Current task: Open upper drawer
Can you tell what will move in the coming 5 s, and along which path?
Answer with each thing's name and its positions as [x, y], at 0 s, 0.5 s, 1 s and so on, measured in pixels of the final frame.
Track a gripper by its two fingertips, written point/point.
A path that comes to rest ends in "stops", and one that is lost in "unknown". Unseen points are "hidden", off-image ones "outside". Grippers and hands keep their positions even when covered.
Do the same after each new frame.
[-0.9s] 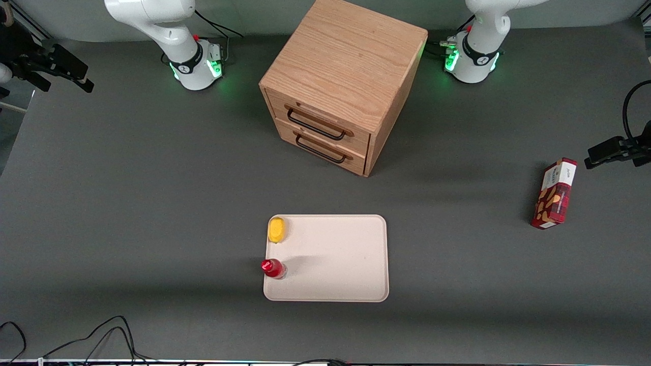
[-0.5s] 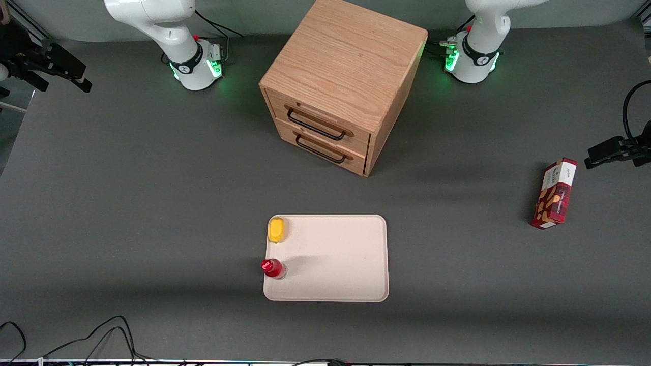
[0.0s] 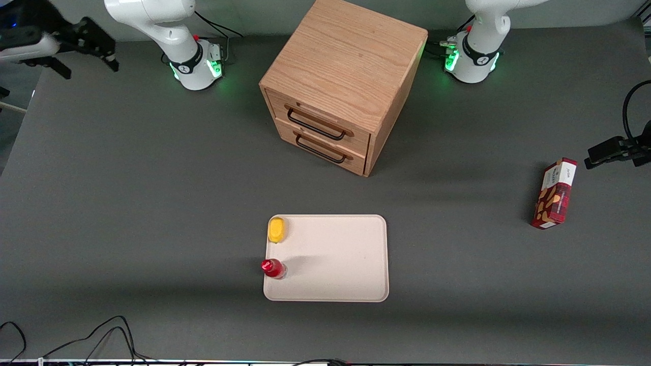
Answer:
wooden upper drawer with black handle: [337, 87] [337, 87] [337, 87] [337, 87] [337, 87] [334, 93] [328, 104] [322, 115] [314, 128] [305, 145] [296, 161]
gripper: [73, 77]/[116, 69] [136, 66]/[172, 40] [218, 106]/[234, 69] [278, 145]/[290, 113] [295, 156]/[308, 127] [304, 153]/[315, 124] [303, 156]/[315, 127] [289, 178]/[303, 150] [271, 199]/[287, 172] [261, 224]/[278, 198] [249, 239]/[267, 214]

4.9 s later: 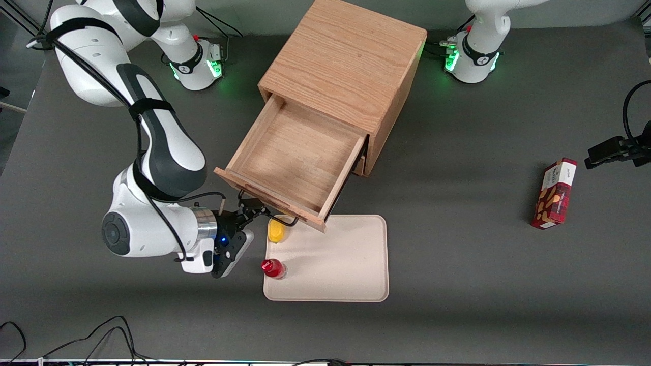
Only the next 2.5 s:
gripper: [250, 238]/[268, 213] [238, 247]/[258, 220] [170, 210]/[203, 180] [46, 100]/[101, 83] [30, 52]/[75, 47] [79, 84]/[116, 83]

